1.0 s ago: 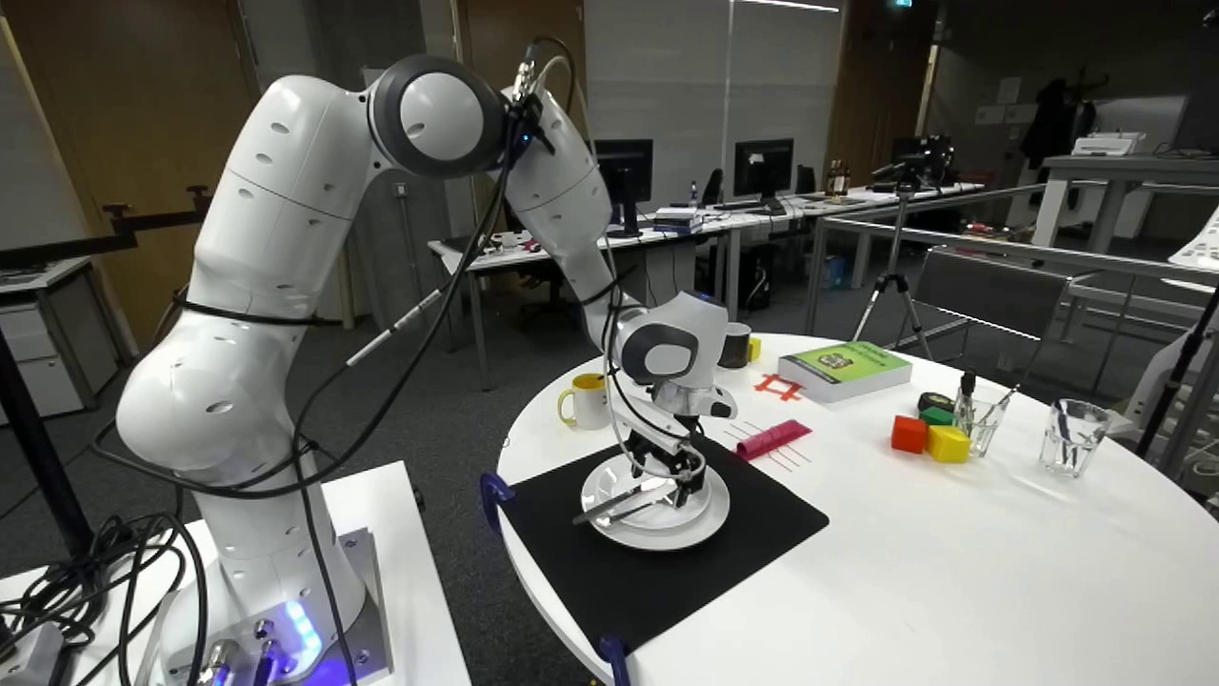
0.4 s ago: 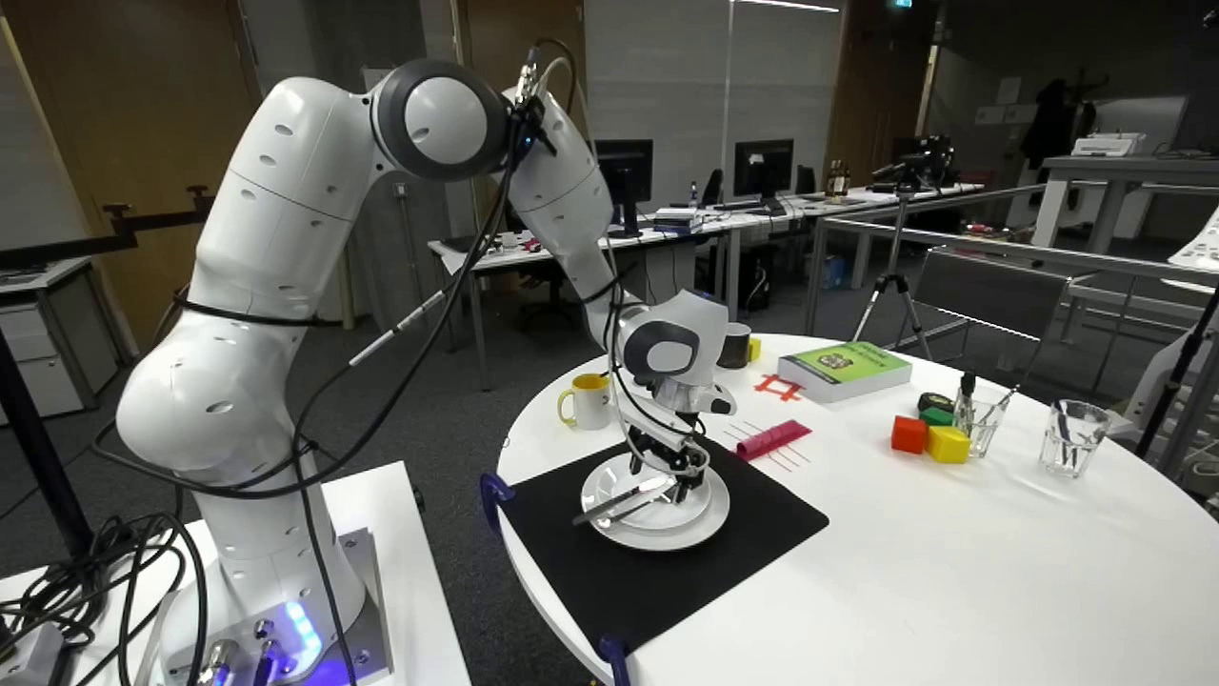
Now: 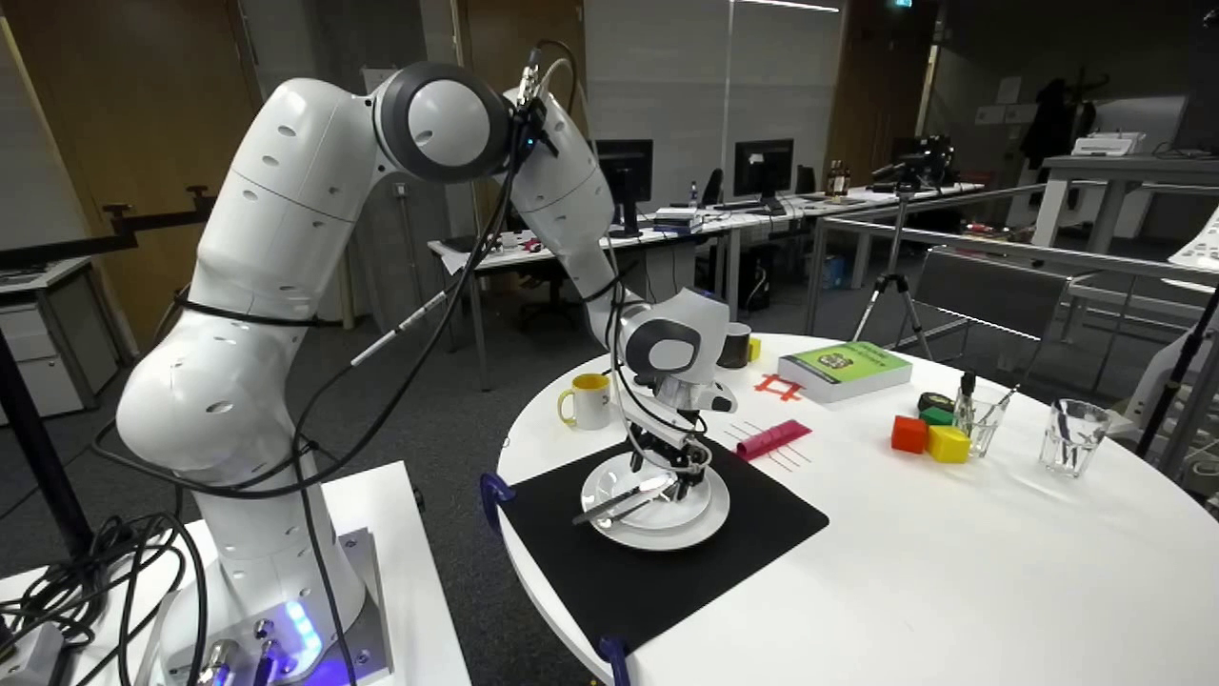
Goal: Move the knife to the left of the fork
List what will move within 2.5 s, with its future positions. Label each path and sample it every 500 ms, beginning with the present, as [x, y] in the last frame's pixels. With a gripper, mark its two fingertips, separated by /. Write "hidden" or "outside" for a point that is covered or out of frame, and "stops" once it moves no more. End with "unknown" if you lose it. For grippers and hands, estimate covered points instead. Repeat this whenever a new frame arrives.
gripper: [677, 499]/[638, 473] [678, 497]/[639, 472] [671, 471]/[630, 450] [644, 458]/[603, 442] [625, 437]/[587, 424] [614, 409]/[580, 397]

